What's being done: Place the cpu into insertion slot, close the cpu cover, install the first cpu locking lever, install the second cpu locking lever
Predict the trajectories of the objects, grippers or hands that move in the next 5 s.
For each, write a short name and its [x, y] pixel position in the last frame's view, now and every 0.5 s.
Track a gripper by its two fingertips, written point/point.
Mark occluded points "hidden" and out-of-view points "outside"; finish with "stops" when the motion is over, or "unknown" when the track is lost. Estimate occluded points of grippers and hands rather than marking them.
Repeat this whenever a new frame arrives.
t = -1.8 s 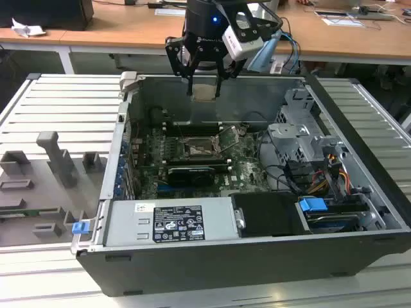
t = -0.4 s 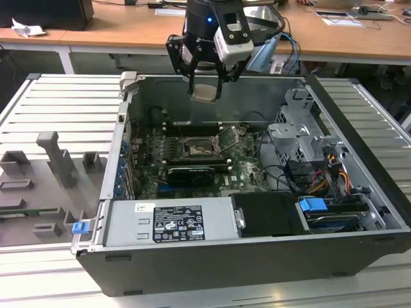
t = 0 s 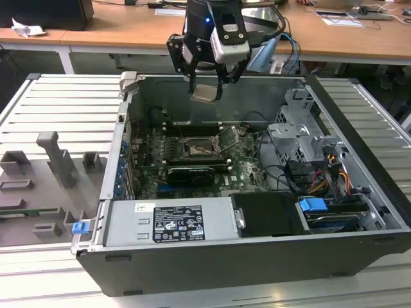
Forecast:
gripper: [217, 99]/[194, 95] [217, 100]/[195, 95] [217, 101]/[196, 95] [218, 102]/[197, 95] [218, 103]/[198, 94] [218, 103]/[199, 94] [218, 104]/[200, 94] [218, 104]/[200, 94] stops

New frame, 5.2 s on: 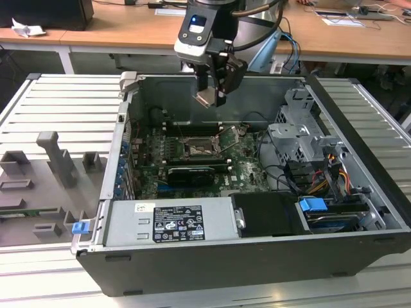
gripper: [218, 107]/[203, 95] [218, 107]/[204, 95] [218, 107]/[204, 95] [218, 108]/[205, 95] [218, 108]/[206, 96] [217, 109]/[207, 96] [217, 110]/[207, 96] [217, 111]/[208, 97] [216, 111]/[209, 97] stops

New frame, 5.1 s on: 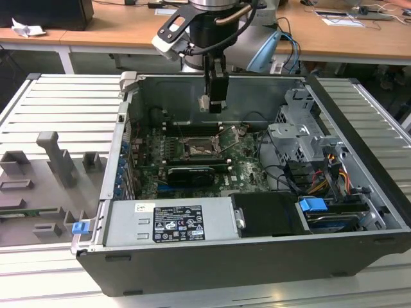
silver square CPU: [213, 103] [212, 107] [211, 109] [211, 111] [211, 115] [210, 118] [210, 121] [209, 124] [209, 127] [208, 131] [207, 134]
gripper: [215, 115]/[211, 100] [214, 119]/[211, 105] [214, 120]/[211, 106] [214, 121]/[211, 107] [213, 125]/[209, 110] [212, 128]/[209, 114] [212, 132]/[209, 118] [212, 135]/[208, 121] [211, 139]/[208, 124] [211, 141]/[208, 127] [210, 144]/[207, 130]

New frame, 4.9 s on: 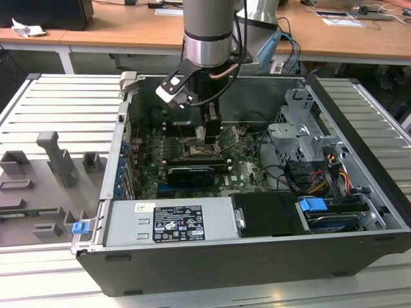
silver square CPU: [207, 134] [207, 136] [206, 137] [205, 139] [205, 140] [204, 141] [203, 142] [202, 144] stops
gripper: [210, 144]/[207, 130] [209, 146]/[206, 132] [208, 148]/[205, 134] [207, 149]/[205, 135] [205, 149]/[203, 136] [204, 150]/[201, 137] [203, 152]/[200, 138] [202, 154]/[200, 140] stops

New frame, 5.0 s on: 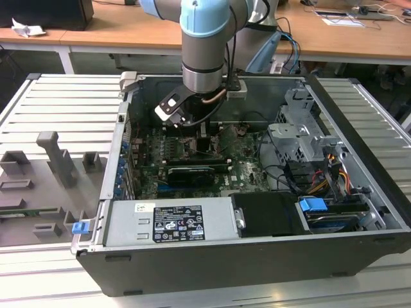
gripper: [201, 156]/[200, 143] [202, 157]/[200, 142] [202, 153]/[200, 141] [201, 147]/[201, 145] [201, 145]/[201, 145] [201, 145]/[201, 145] [201, 143]/[201, 143] [202, 139]/[202, 138] [202, 132]/[202, 132] [205, 129]/[205, 129] [210, 129]/[210, 129]

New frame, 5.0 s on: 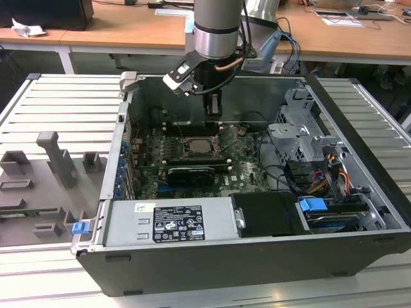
gripper: [210, 129]/[210, 129] [215, 129]/[215, 129] [218, 125]/[218, 125] [221, 125]/[221, 125] [223, 125]/[223, 125] [225, 125]/[225, 125] [231, 125]/[231, 125] [231, 128]/[231, 128] [231, 130]/[231, 129] [231, 131]/[231, 131] [234, 132]/[234, 132]

